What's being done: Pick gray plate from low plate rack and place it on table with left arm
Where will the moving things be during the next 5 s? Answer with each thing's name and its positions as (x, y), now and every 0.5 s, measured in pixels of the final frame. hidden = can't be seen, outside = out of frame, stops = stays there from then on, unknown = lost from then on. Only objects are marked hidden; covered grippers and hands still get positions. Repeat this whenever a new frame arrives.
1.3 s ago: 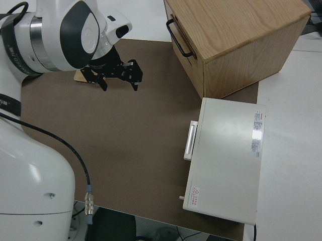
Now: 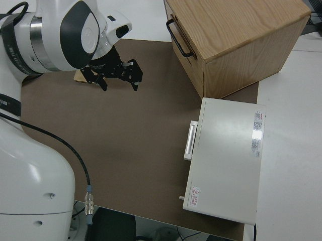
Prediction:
gray plate: hidden hidden hidden hidden hidden (13, 114) (19, 120) (26, 125) (28, 127) stops

